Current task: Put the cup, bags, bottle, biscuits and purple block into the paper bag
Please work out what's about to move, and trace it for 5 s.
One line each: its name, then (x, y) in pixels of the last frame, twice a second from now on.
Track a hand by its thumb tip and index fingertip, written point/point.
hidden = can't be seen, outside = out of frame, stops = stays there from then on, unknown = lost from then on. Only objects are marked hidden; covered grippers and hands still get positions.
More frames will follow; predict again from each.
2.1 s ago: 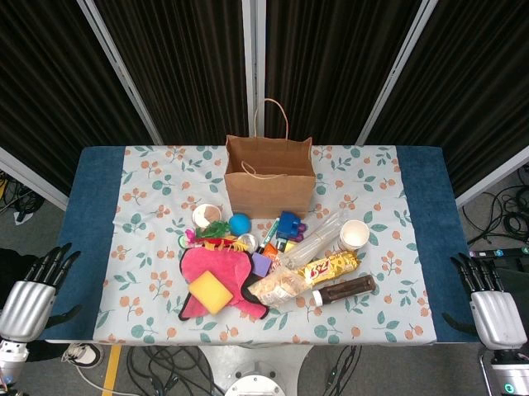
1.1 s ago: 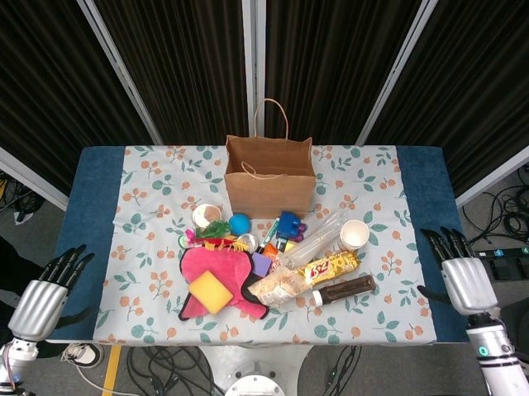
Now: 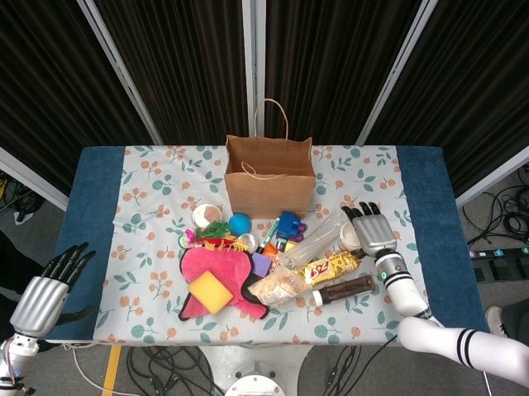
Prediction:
white paper cup: (354, 235) (352, 235) (356, 215) (317, 163) (281, 146) hidden hidden hidden hidden hidden hidden
left robot hand: (94, 307)/(96, 252) (96, 307)/(98, 252) (99, 306)/(102, 251) (98, 305)/(100, 249) (95, 303)/(97, 246) (94, 303)/(97, 247) (100, 304)/(105, 249) (103, 304)/(108, 250) (98, 300)/(103, 247) (95, 300)/(100, 246) (93, 301)/(97, 247)
right robot hand: (353, 254)/(342, 207) (350, 247)/(344, 217) (356, 229)/(350, 198) (318, 179)/(313, 142) (281, 164)/(276, 115) (300, 170)/(297, 110) (347, 207)/(342, 157) (359, 254)/(341, 213) (335, 256)/(314, 220) (322, 251)/(304, 222) (319, 249)/(309, 229)

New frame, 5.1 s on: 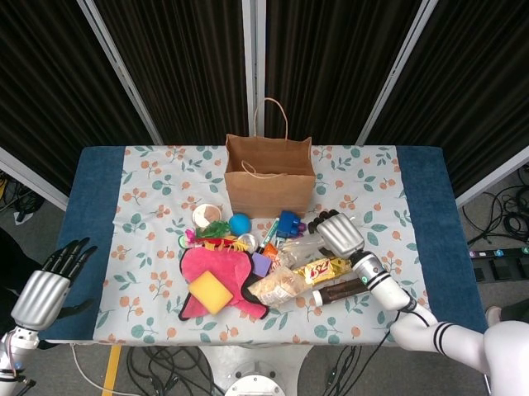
clear plastic bag: (312, 243) (306, 227) (292, 170) (263, 140) (253, 149) (250, 164) stops
left robot hand: (93, 301)/(97, 247) (99, 304)/(104, 250) (100, 304)/(105, 249) (97, 302)/(101, 247) (96, 302)/(100, 247) (97, 302)/(101, 248) (100, 303)/(105, 249) (101, 308)/(106, 254) (99, 308)/(101, 253) stops
right robot hand: (319, 249)/(310, 230) (317, 234)/(308, 211) (300, 186)/(301, 153) (263, 156)/(270, 124) (253, 157)/(269, 108) (262, 171)/(282, 105) (305, 218)/(309, 158) (313, 287)/(306, 234) (292, 301)/(285, 251) (284, 295)/(282, 266) (283, 282)/(287, 272)

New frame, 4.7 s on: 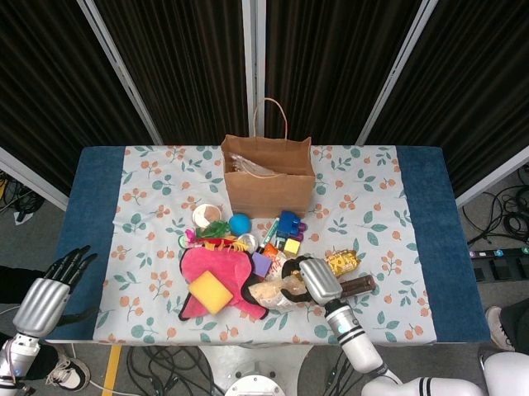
clear plastic bag: (252, 167) (252, 167) (252, 167) (252, 167) (252, 167) (252, 167) (245, 169) (241, 170) stops
clear bag of beige snacks: (279, 292) (286, 278) (293, 257) (280, 199) (292, 159) (295, 153) (294, 166) stops
purple block: (260, 265) (261, 252) stops
right robot hand: (282, 290)/(283, 275) (284, 277)/(289, 271) (290, 248)/(298, 247) (281, 185)/(292, 191) (292, 139)/(301, 146) (290, 130)/(297, 131) (290, 140)/(296, 128) (327, 191)/(328, 170) (364, 267)/(356, 242) (367, 310)/(347, 279) (359, 311)/(336, 280)

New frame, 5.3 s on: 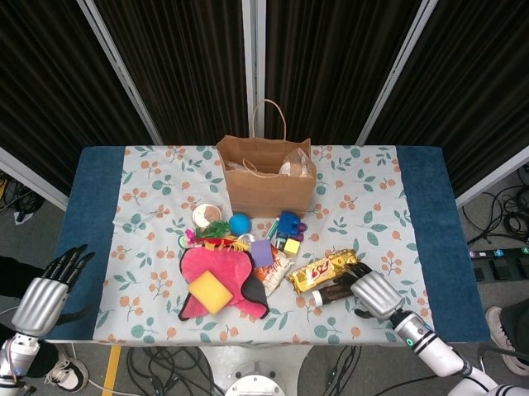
brown bottle with white cap: (345, 290) (344, 292) (345, 289) (328, 226) (300, 160) (258, 141) (267, 142) (261, 150) (257, 154) (255, 162) (253, 166)
right robot hand: (355, 311)/(333, 281) (345, 301)/(333, 282) (348, 297)/(337, 278) (333, 238)/(328, 213) (307, 177)/(307, 145) (265, 157)/(263, 126) (273, 157)/(273, 127) (268, 164)/(266, 134) (267, 166)/(262, 137) stops

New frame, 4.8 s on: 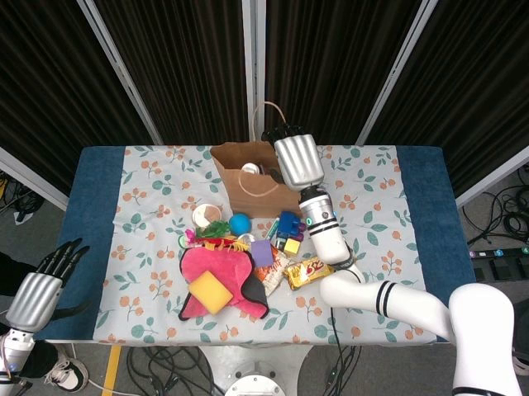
brown bottle with white cap: (255, 174) (249, 153) (244, 160) stops
gold biscuit packet: (320, 267) (320, 267) (320, 267) (320, 267) (320, 267) (319, 267) (314, 230) (305, 159) (305, 116) (296, 140) (298, 166)
left robot hand: (89, 302)/(89, 246) (90, 301)/(90, 245) (93, 300)/(95, 244) (94, 302)/(96, 246) (90, 301)/(90, 245) (89, 302)/(88, 246) (92, 302)/(92, 247) (92, 300)/(91, 243) (87, 295)/(82, 238) (83, 293)/(76, 236) (84, 295)/(77, 238)
right robot hand: (270, 171)/(263, 138) (265, 167)/(258, 131) (313, 196)/(306, 157) (359, 260)/(344, 227) (337, 278)/(316, 247) (328, 277)/(314, 253) (323, 242)/(313, 214) (312, 177)/(296, 142) (295, 137)/(279, 107) (285, 150)/(267, 121) (280, 161)/(261, 120)

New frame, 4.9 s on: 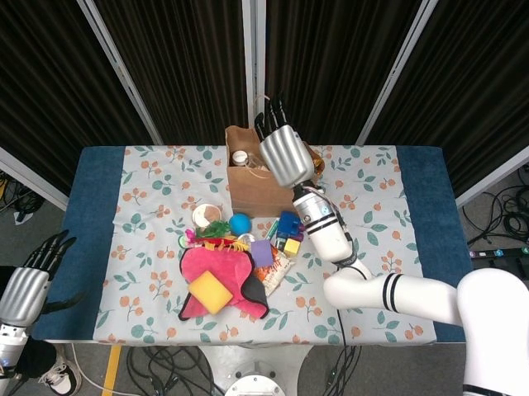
purple block: (261, 253) (261, 253) (261, 253) (261, 253) (261, 254) (260, 250) (248, 229) (277, 129) (289, 137) (260, 165) (257, 166)
left robot hand: (83, 295)/(76, 238) (87, 295)/(81, 239) (88, 297)/(83, 241) (86, 297)/(80, 241) (82, 299)/(73, 240) (82, 301)/(72, 240) (87, 299)/(82, 242) (93, 295)/(92, 239) (90, 295)/(88, 239) (88, 294)/(86, 239) (92, 292)/(91, 237)
right robot hand: (277, 158)/(257, 118) (290, 178)/(275, 136) (295, 246)/(275, 205) (281, 276)/(257, 236) (272, 273)/(246, 236) (265, 265)/(243, 235) (251, 243)/(235, 218) (277, 153)/(269, 113) (288, 152)/(283, 120) (280, 167)/(272, 101) (365, 205)/(365, 143)

